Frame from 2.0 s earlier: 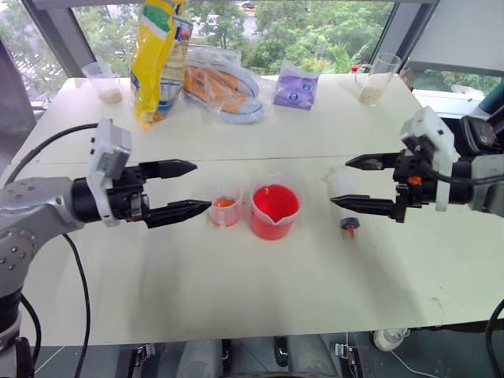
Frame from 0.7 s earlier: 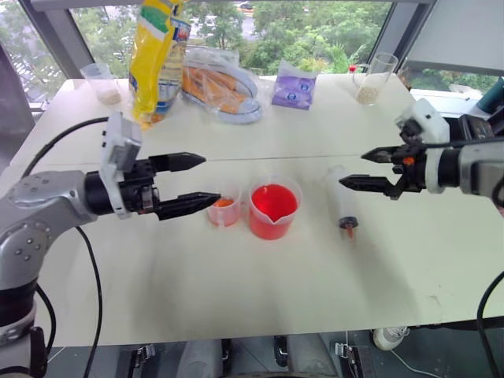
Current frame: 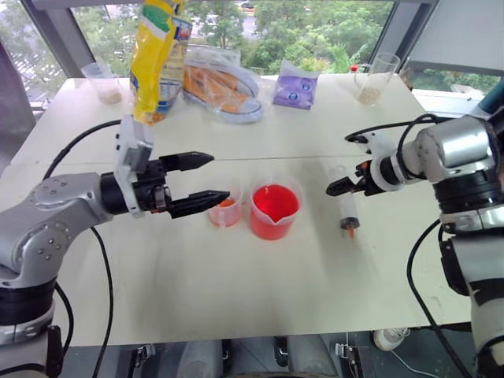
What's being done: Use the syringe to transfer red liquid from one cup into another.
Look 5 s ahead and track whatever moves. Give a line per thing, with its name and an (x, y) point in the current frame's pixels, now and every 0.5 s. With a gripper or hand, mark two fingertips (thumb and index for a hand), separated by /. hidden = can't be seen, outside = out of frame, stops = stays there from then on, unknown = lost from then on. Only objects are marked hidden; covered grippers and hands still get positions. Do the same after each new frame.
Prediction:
clear plastic syringe: (344, 198) (344, 198) (345, 199) (322, 88) (287, 117) (272, 168) (272, 171) (273, 172) (276, 170) (278, 167) (280, 165)
left gripper: (231, 194)/(215, 158) (229, 198)/(213, 163) (227, 195)/(210, 158) (228, 161)/(213, 124) (239, 149)/(228, 108) (263, 147)/(254, 104) (275, 152)/(265, 115) (277, 138)/(274, 132) (280, 133)/(277, 126) (283, 128)/(279, 121) (285, 123)/(281, 117)
right gripper: (326, 192)/(354, 180) (318, 194)/(349, 182) (328, 195)/(339, 187) (301, 88)/(324, 72) (265, 120)/(292, 109) (255, 166)/(278, 154) (257, 172)/(279, 159) (257, 173)/(280, 160) (259, 172)/(282, 159) (261, 172)/(284, 158) (263, 171)/(286, 158)

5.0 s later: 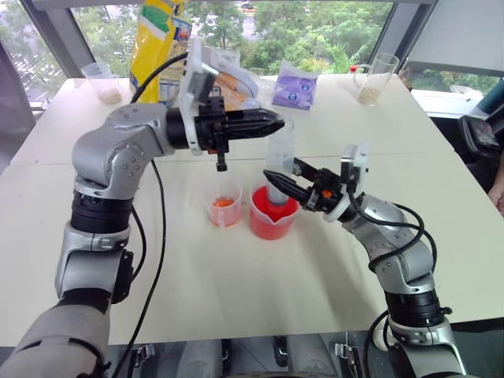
clear plastic syringe: (280, 165) (277, 156) (279, 138) (252, 140) (225, 143) (218, 146) (216, 148) (214, 150) (213, 149) (215, 136) (253, 108)
left gripper: (285, 123)/(281, 117) (281, 124)/(272, 100) (244, 124)/(235, 94) (232, 117)/(220, 87) (219, 111)/(205, 79) (218, 111)/(205, 86) (217, 109)/(208, 94) (217, 107)/(211, 102) (215, 111)/(209, 105) (230, 134)/(213, 102) (212, 158)/(195, 128)
right gripper: (263, 171)/(286, 158) (260, 165)/(283, 151) (261, 147)/(285, 132) (235, 149)/(257, 133) (208, 151)/(229, 134) (201, 153)/(222, 136) (199, 153)/(220, 137) (198, 154)/(218, 137) (197, 153)/(217, 135) (200, 140)/(220, 121) (236, 104)/(258, 92)
human hand: (489, 197)/(499, 212) (487, 197)/(499, 211) outside outside (485, 197)/(480, 191) outside outside outside outside (490, 205)/(483, 198) (489, 202)/(483, 196)

